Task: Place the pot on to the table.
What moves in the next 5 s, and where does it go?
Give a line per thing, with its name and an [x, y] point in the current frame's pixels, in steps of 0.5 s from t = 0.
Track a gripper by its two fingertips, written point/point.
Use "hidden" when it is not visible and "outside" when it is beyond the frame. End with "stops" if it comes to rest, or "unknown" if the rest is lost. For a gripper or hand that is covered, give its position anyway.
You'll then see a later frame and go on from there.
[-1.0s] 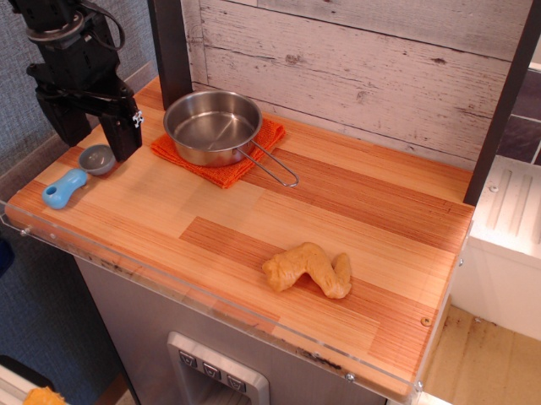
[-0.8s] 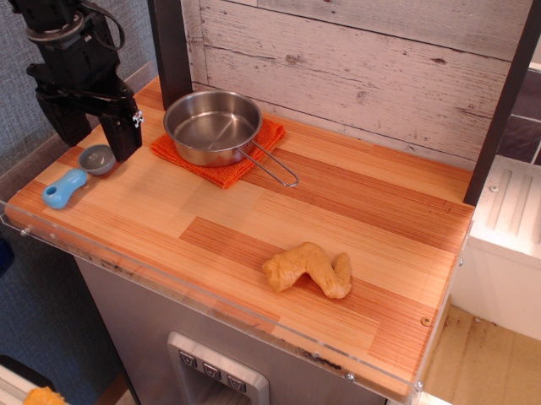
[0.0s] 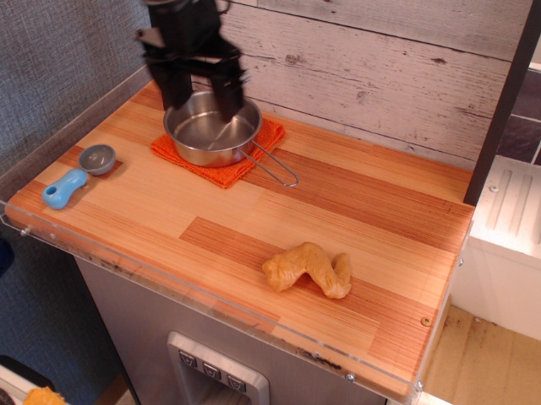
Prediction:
steel pot with wire handle: [216, 131] [216, 131] [216, 131] [219, 121] [224, 106] [292, 113] [353, 158] [362, 173] [372, 184] stops
black robot gripper: [178, 106]/[229, 119] [221, 112]/[266, 125] [236, 128]/[271, 141] [248, 127]/[261, 133] [247, 95]/[259, 100] [328, 106]/[339, 111] [392, 157]/[407, 162] [401, 179]/[416, 184] [410, 183]/[439, 190] [330, 82]/[397, 91] [235, 101]/[287, 121]

